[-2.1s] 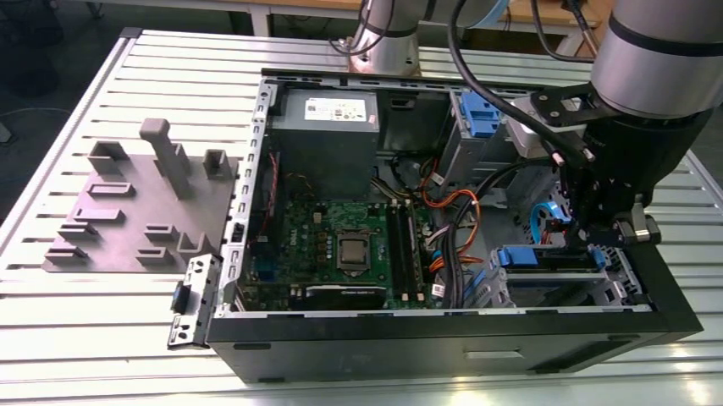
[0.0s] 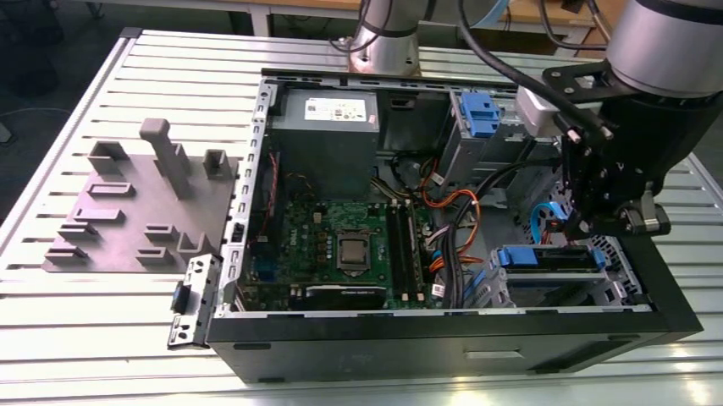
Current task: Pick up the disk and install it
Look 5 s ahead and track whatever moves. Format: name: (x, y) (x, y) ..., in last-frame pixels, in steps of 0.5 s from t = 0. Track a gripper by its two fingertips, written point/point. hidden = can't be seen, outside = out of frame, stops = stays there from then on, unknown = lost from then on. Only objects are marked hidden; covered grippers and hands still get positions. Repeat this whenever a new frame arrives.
gripper: (576, 234)/(577, 234) (575, 231)/(575, 231) (570, 229)/(570, 229) (568, 227)/(568, 228) (567, 224)/(568, 225) (566, 222)/(566, 223) (567, 221)/(567, 222) (564, 216)/(570, 228) (562, 216)/(569, 228) (558, 213)/(567, 230) (555, 213)/(564, 230)

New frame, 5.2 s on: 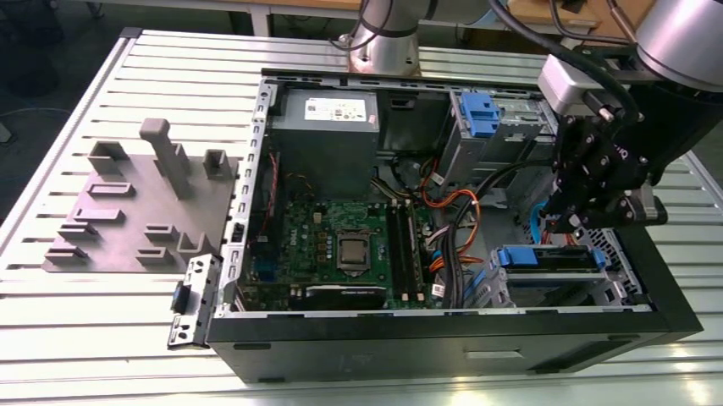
gripper: (554, 213)/(563, 230) (555, 215)/(561, 227) (557, 218)/(559, 223) (558, 224)/(560, 229) (558, 228)/(560, 233) (559, 236)/(562, 242) (559, 240)/(561, 246) stops

